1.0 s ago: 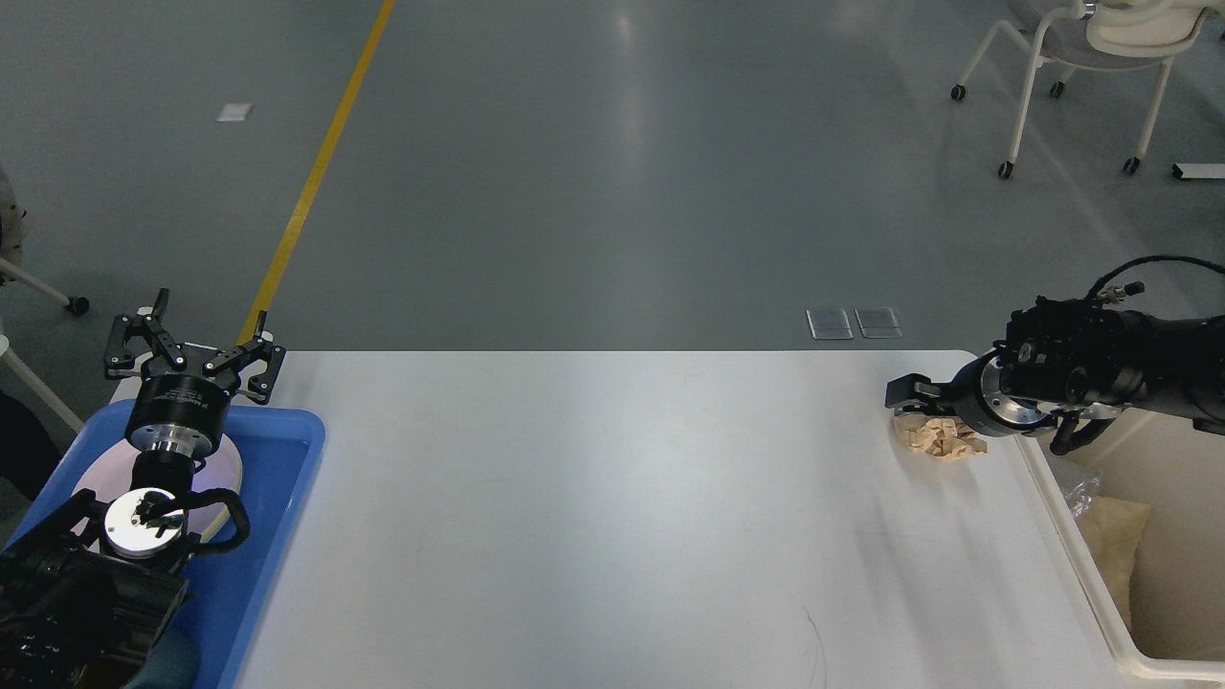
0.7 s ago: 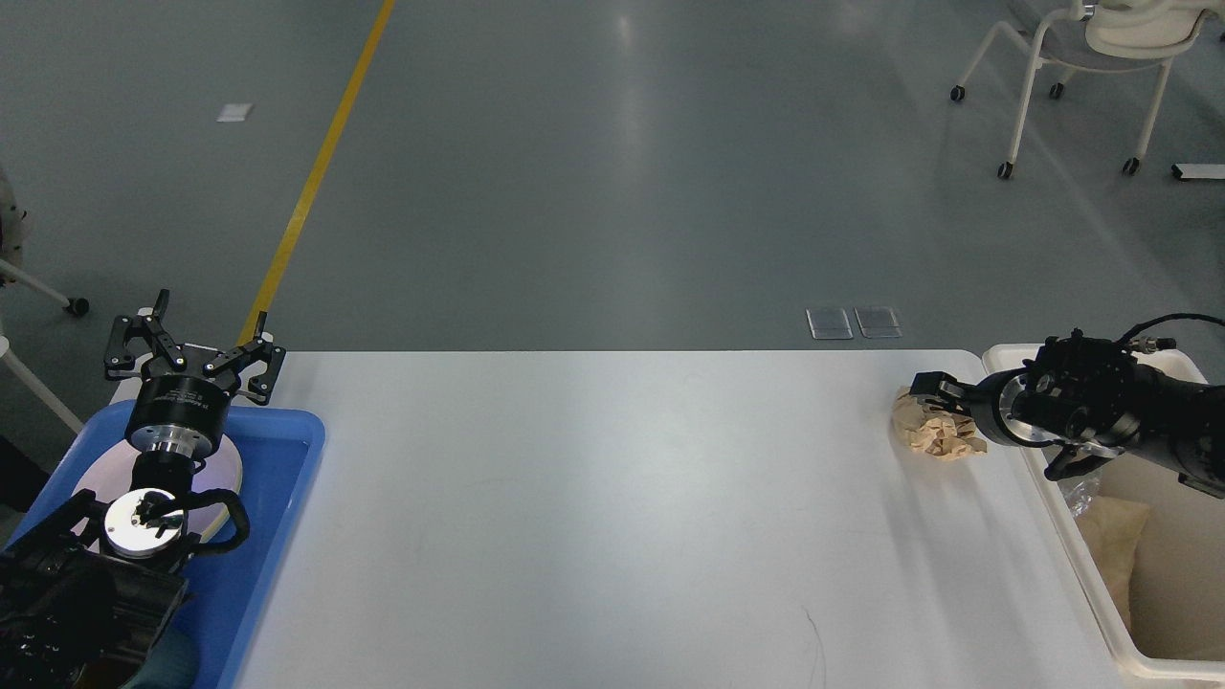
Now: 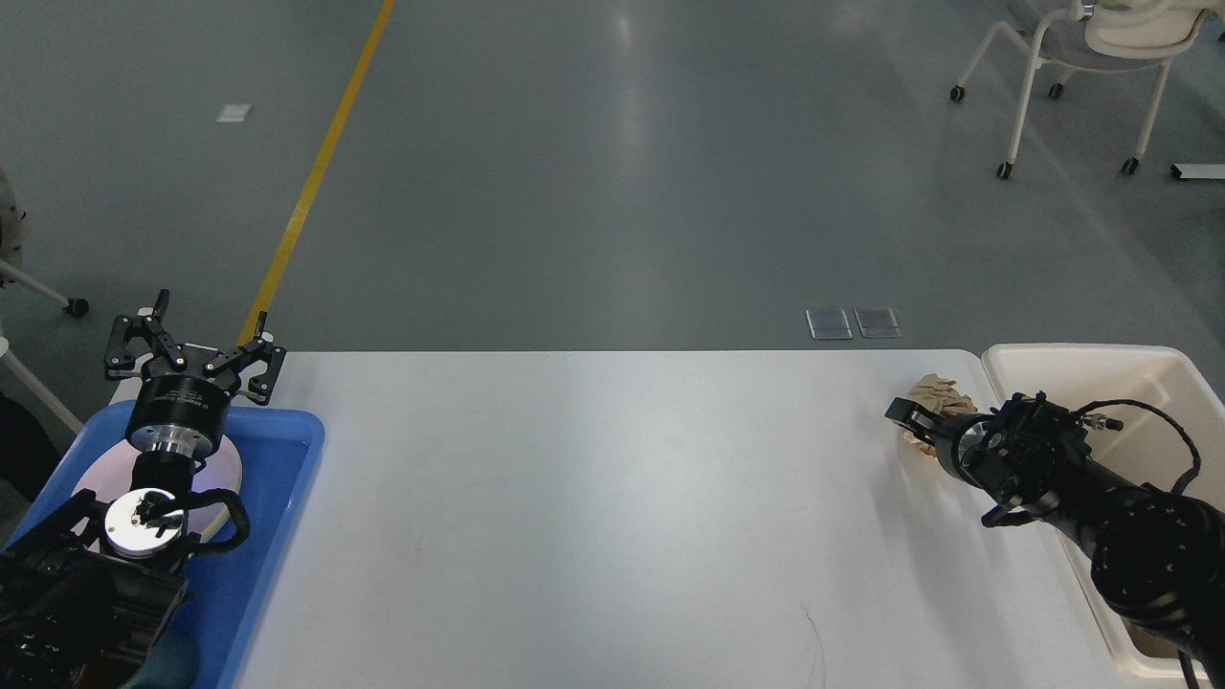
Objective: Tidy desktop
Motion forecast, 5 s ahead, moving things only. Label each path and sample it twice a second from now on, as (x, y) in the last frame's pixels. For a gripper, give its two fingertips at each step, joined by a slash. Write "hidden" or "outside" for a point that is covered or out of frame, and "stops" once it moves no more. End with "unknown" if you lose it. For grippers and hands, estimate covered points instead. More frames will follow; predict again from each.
crumpled brown paper: (940, 413) (947, 400) (959, 389) (880, 294) (769, 331) (794, 447) (904, 402) (1087, 376) (1143, 392) (1146, 392) hidden
robot's right gripper: (911, 419)/(953, 444) (939, 426)/(939, 426) (943, 415)/(943, 415) (893, 294)/(893, 294) (757, 335)/(757, 335) (775, 482)/(775, 482) (903, 430)/(903, 430) (1092, 402)/(1092, 402) (1125, 423)/(1125, 423) (1085, 411)/(1165, 446) (1076, 413)/(1155, 448)

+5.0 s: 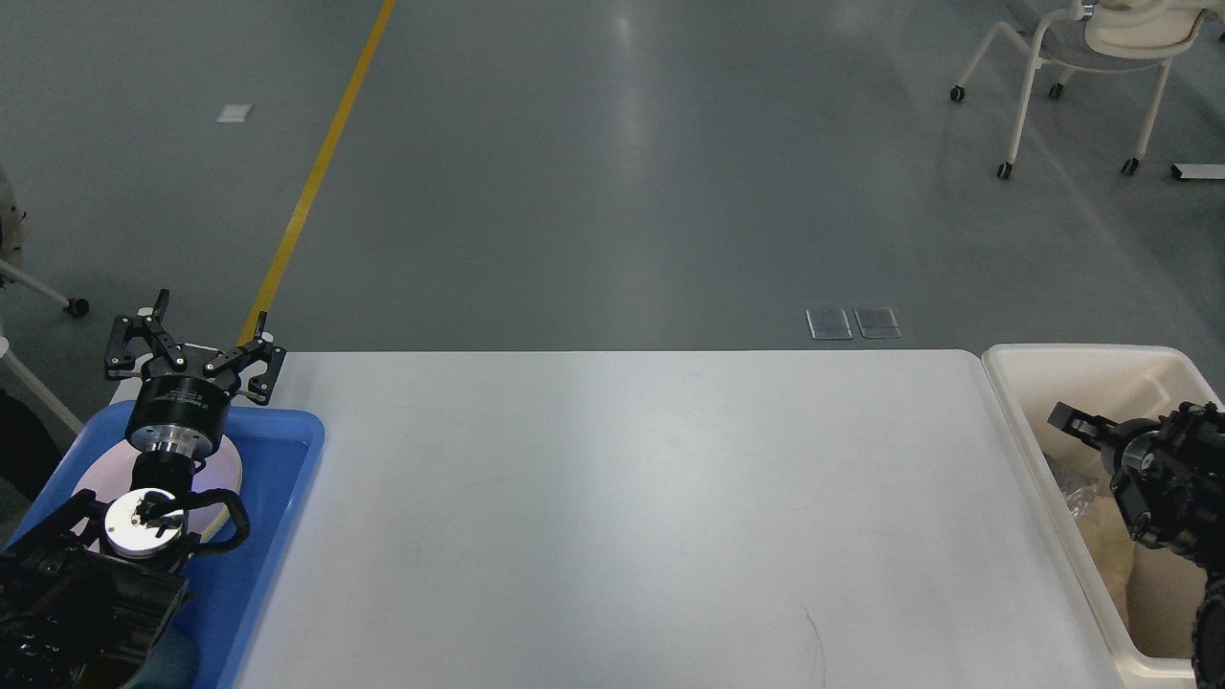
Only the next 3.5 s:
robot's right gripper: (1076, 413)/(1155, 448) (1074, 411)/(1152, 446) (1014, 310)/(1086, 343) (926, 249)/(994, 284) (805, 411)/(886, 424) (785, 438)/(866, 451) (744, 355)/(786, 412) (778, 257)/(753, 325)

